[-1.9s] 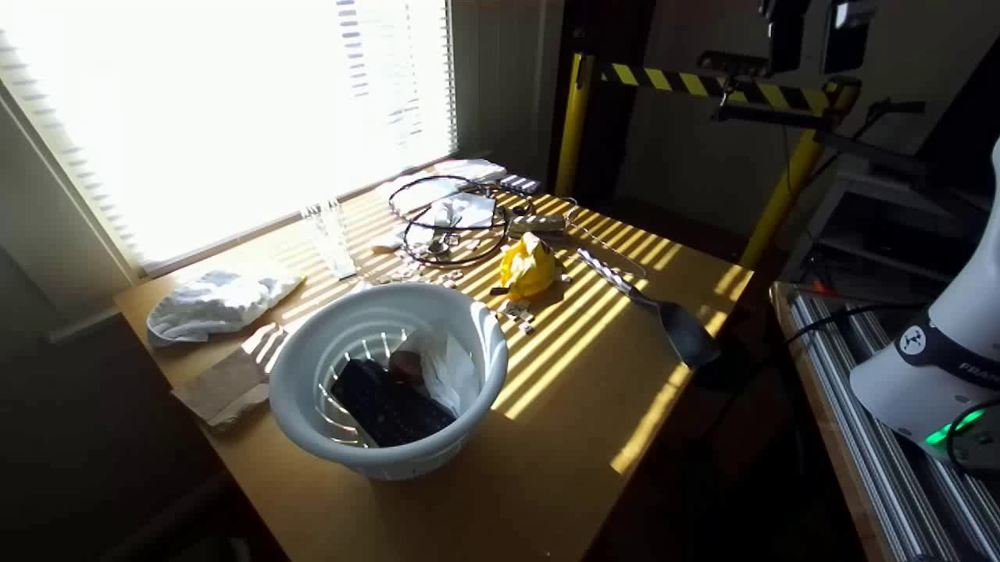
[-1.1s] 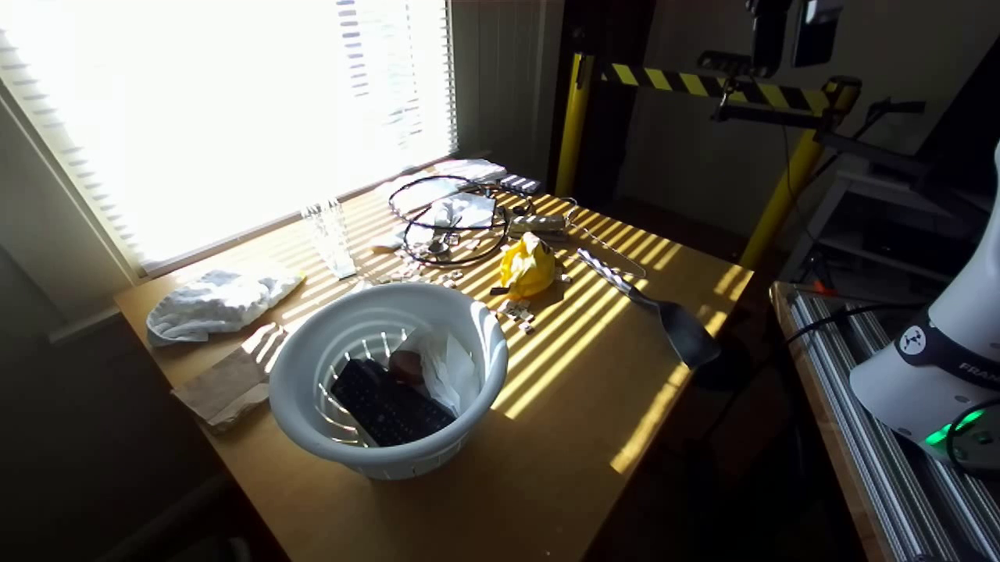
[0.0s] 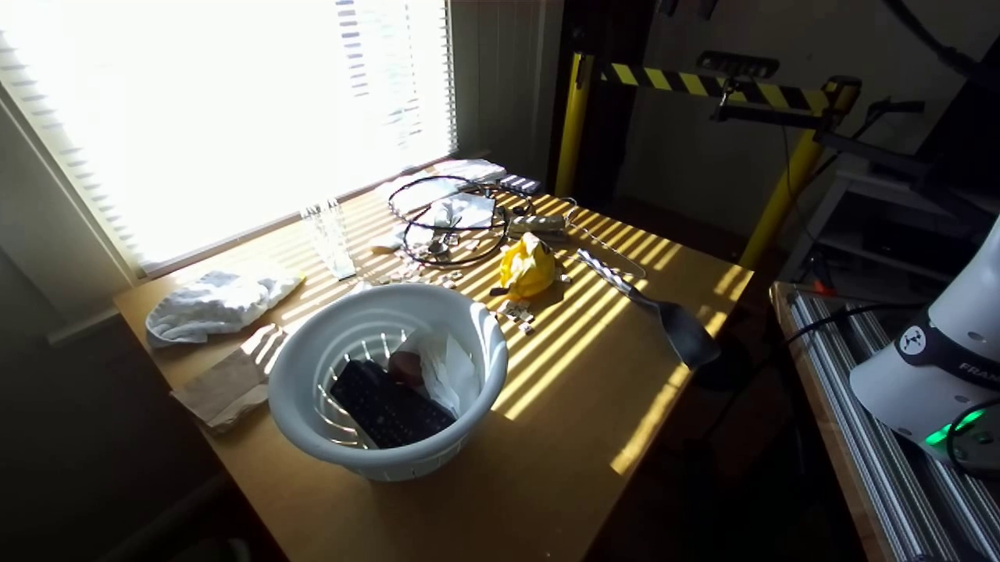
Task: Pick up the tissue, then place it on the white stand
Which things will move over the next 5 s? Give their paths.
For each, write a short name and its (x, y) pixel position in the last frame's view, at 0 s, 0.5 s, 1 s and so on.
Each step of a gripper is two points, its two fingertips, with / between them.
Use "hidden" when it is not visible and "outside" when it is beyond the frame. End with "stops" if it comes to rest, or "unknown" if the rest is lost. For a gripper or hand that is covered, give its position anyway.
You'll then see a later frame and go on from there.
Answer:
gripper: (699, 16)/(664, 13) (701, 27)/(665, 25) (621, 29)/(582, 24) (580, 68)/(543, 68) (569, 79)/(532, 81) (553, 118)/(515, 113) (541, 163)/(505, 156) (540, 187)/(503, 183) (519, 185)/(484, 175) (506, 193)/(473, 179) (508, 202)/(475, 190)

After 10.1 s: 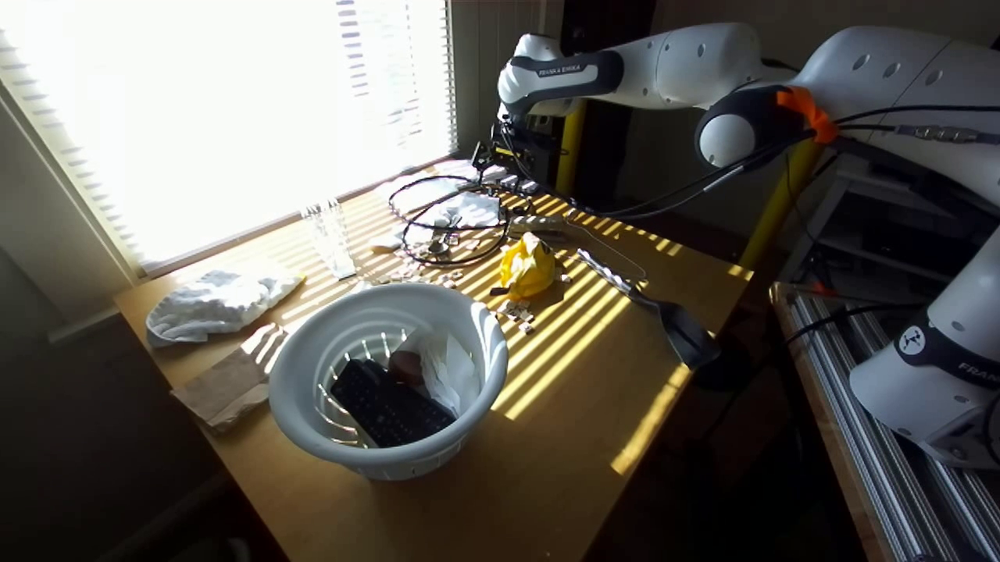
white tissue: (464, 212) (464, 212) (464, 212) (464, 212) (464, 212) (464, 211) (461, 208) (456, 180) (446, 155) (423, 136) (385, 119)
gripper: (516, 192)/(483, 185) (515, 196)/(484, 190) (509, 200)/(479, 192) (506, 201)/(476, 193) (505, 204)/(478, 197) (497, 204)/(487, 201) (487, 197)/(486, 196) (465, 149)/(465, 149) (446, 111)/(445, 111) (444, 110)/(443, 110) (398, 89)/(397, 89)

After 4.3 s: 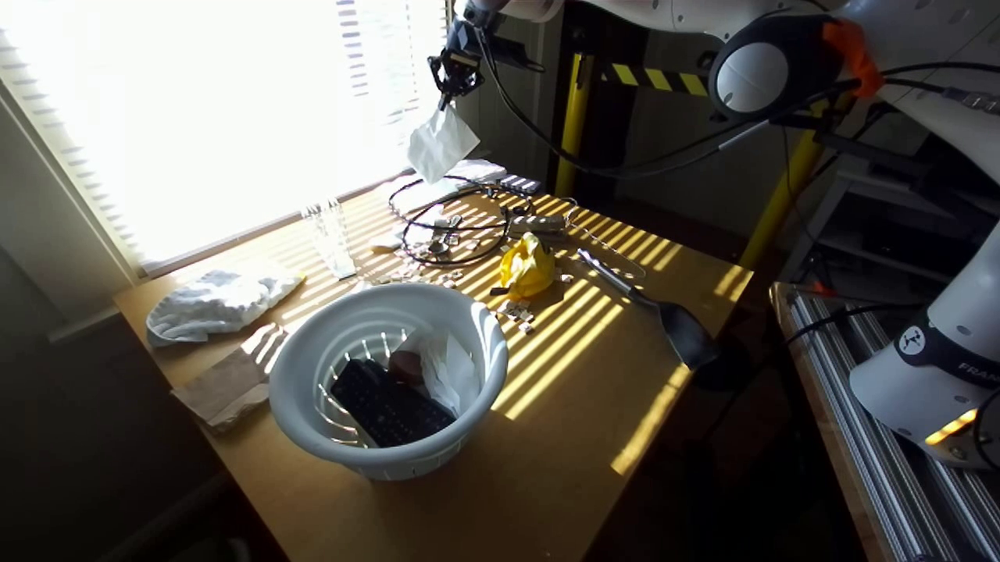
white tissue: (441, 144) (403, 127) (365, 110) (336, 97) (339, 102) (340, 111) (336, 117) (330, 116) (342, 119) (335, 129) (329, 140)
gripper: (445, 110)/(444, 109) (424, 97)/(423, 97) (366, 73)/(365, 73) (343, 62)/(342, 62) (344, 67)/(344, 67) (346, 65)/(345, 65) (337, 71)/(336, 71) (327, 80)/(326, 80) (345, 83)/(344, 83) (340, 86)/(339, 86) (326, 95)/(326, 94)

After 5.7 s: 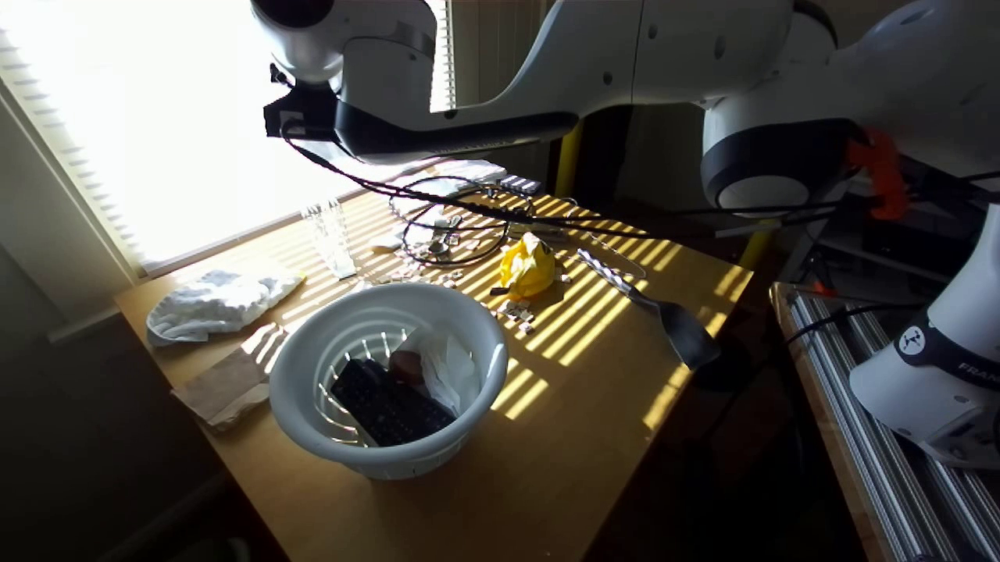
white tissue: (328, 144) (331, 144) (324, 152) (320, 159) (319, 165) stops
gripper: (322, 90)/(321, 90) (337, 93)/(337, 93) (338, 95)/(337, 95) (312, 98)/(312, 98) (311, 109)/(310, 109) (320, 118)/(319, 117) (324, 126)/(323, 125) (316, 129)/(316, 129) (302, 111)/(302, 111) (309, 111)/(308, 111) (318, 122)/(317, 122)

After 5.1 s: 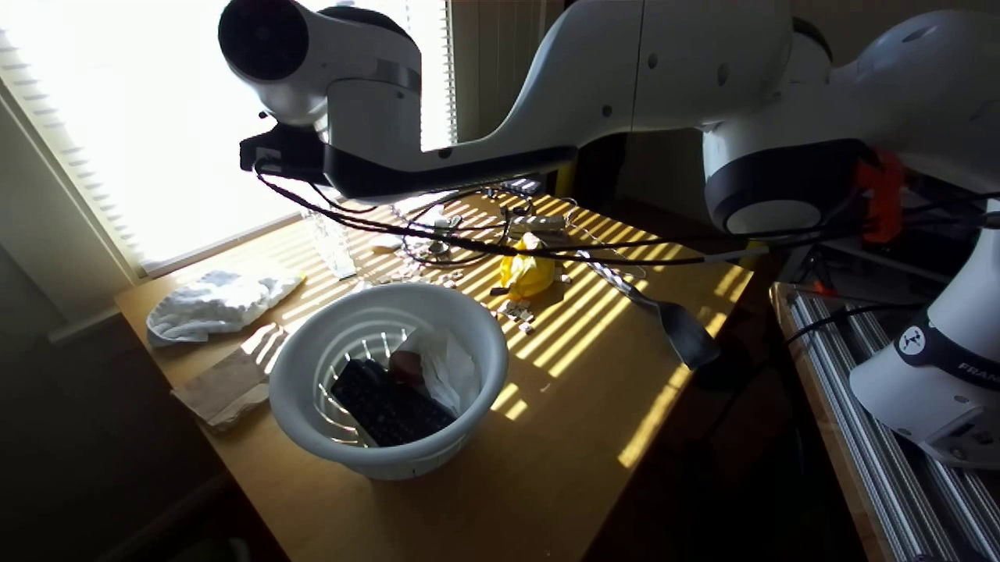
white tissue: (322, 169) (326, 176) (327, 177) (328, 178) (329, 180) (329, 182) (327, 182) (325, 181) (324, 180) (325, 184) (327, 190)
gripper: (319, 124)/(318, 124) (327, 137)/(327, 137) (330, 141)/(329, 141) (334, 140)/(334, 139) (339, 135)/(338, 135) (340, 139)/(340, 139) (338, 140)/(338, 140) (334, 139)/(333, 139) (326, 129)/(326, 129) (315, 130)/(315, 129) (322, 140)/(321, 139)

